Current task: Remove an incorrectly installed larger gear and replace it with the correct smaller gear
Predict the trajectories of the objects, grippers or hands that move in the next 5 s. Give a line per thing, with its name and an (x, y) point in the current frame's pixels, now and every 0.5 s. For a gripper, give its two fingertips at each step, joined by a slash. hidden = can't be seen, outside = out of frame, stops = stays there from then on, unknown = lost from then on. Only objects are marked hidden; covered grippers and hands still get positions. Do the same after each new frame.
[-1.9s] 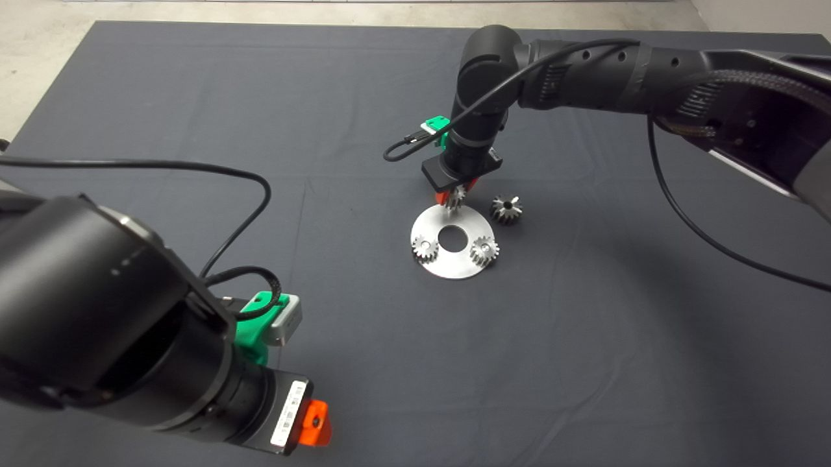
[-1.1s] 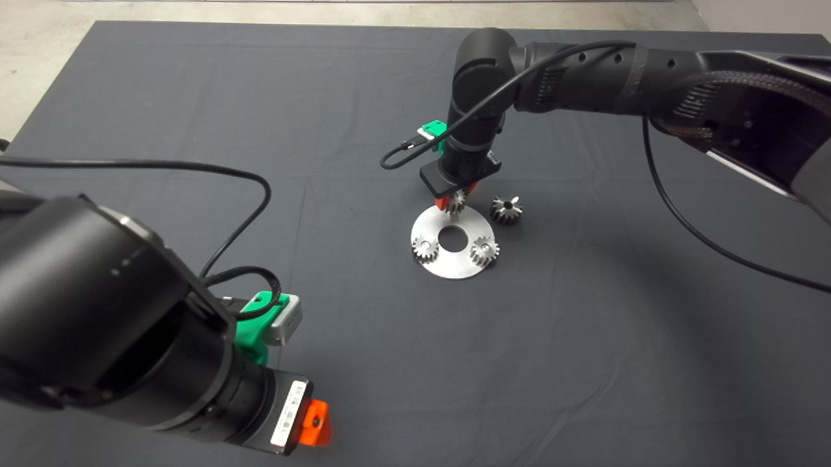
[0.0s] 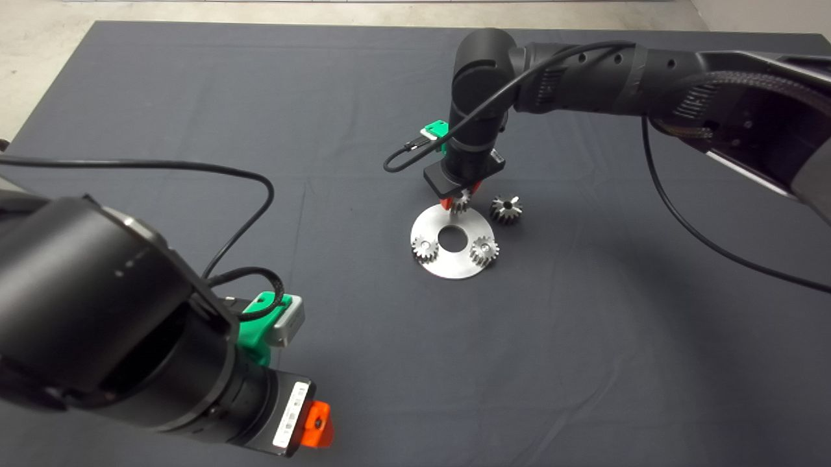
robot's right gripper: (449, 204)/(467, 195) (449, 204)/(467, 195) (449, 204)/(467, 195) (449, 203)/(467, 194) (449, 205)/(467, 196) (449, 205)/(467, 196) (447, 203)/(465, 195) (445, 206)/(463, 198) (445, 206)/(463, 198) (444, 205)/(465, 195) (453, 169)/(481, 155)

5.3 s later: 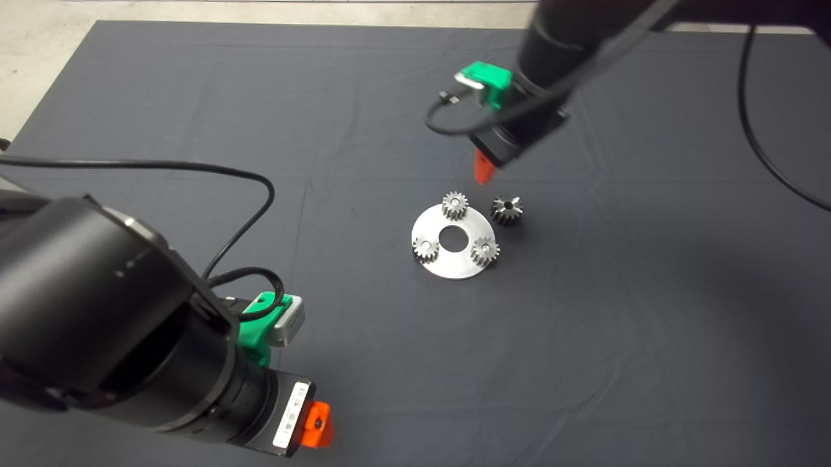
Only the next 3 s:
robot's right gripper: (478, 170)/(509, 150) (626, 303)/(671, 274) (667, 342)/(727, 312) (669, 348)/(739, 314) (681, 352)/(753, 320) stops

